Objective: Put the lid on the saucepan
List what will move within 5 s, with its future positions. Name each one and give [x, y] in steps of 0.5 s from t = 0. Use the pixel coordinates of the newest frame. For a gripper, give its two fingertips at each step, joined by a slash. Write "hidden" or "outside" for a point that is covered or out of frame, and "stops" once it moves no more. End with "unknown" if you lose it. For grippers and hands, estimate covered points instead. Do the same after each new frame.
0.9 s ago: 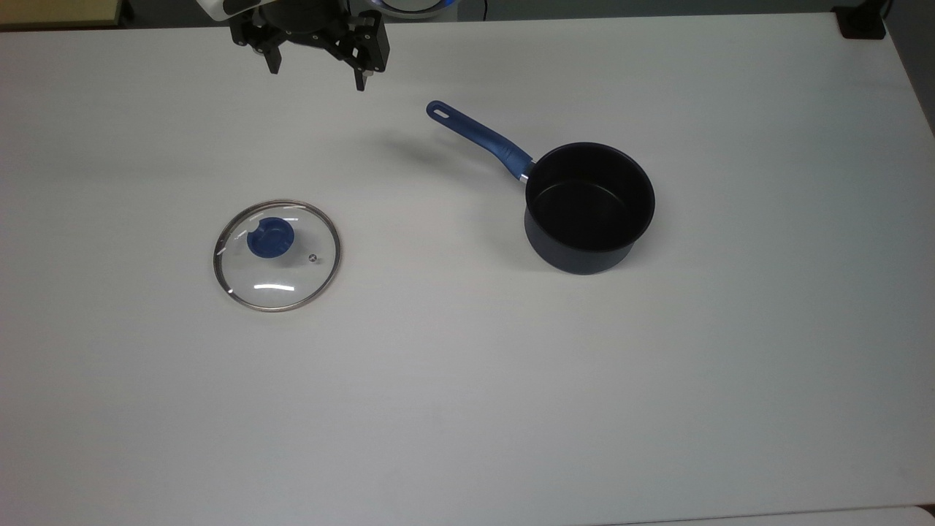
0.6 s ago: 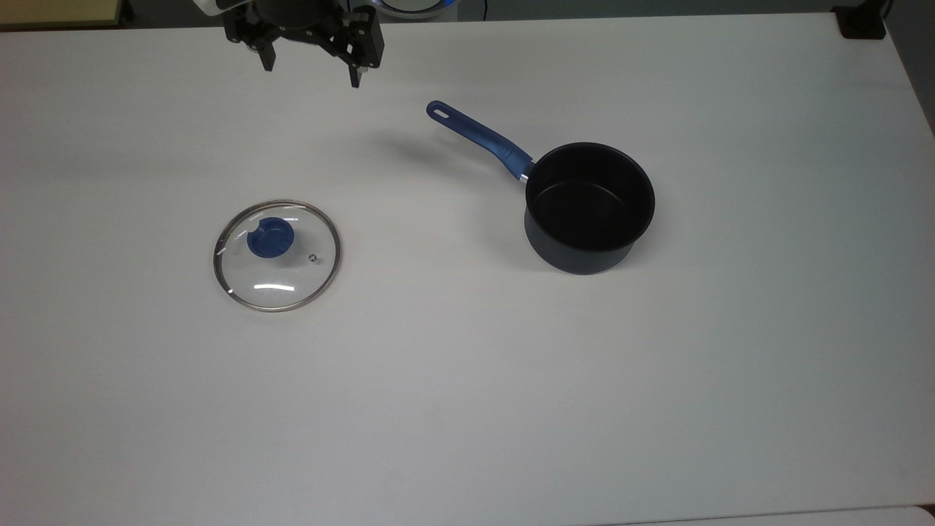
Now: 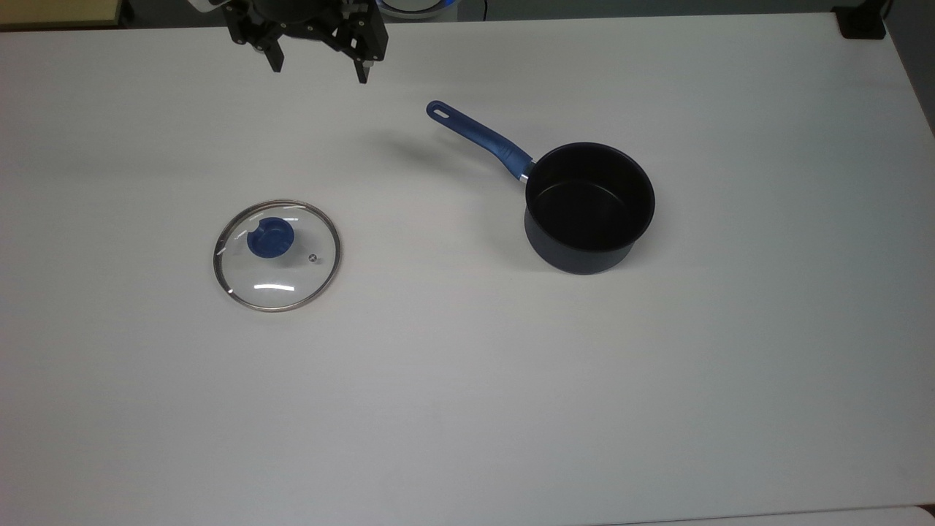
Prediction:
robot gripper: [278, 70]/[362, 82] [236, 138]/[313, 157] [220, 189]/[289, 210] [225, 217]/[283, 240] [240, 228]/[289, 252] [240, 228]/[284, 253] [238, 228]/[279, 254] [235, 227]/[276, 254] [237, 232]/[278, 261] [245, 234]/[286, 264] [253, 235]/[291, 260]

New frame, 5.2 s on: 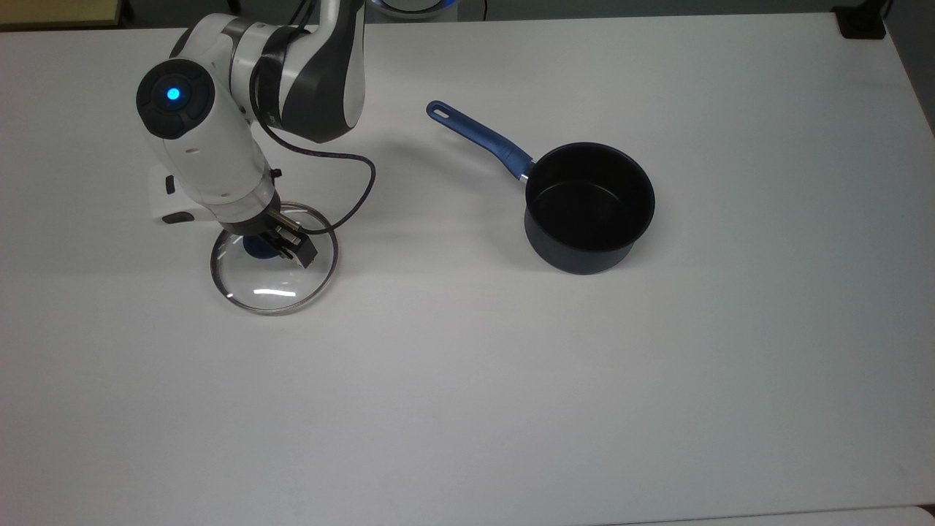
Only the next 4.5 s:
glass lid with blue knob: [275, 257] [280, 237] [377, 219] [504, 203] [583, 188] [597, 192] stops
robot gripper: [254, 235]/[289, 257] [260, 216]/[296, 238] [358, 197]/[400, 215] [488, 179]/[537, 192] [564, 167]/[618, 175] [581, 175]/[633, 181] [581, 177]/[633, 183] [574, 180]/[627, 185] [559, 174]/[641, 184] [532, 130]/[615, 139]

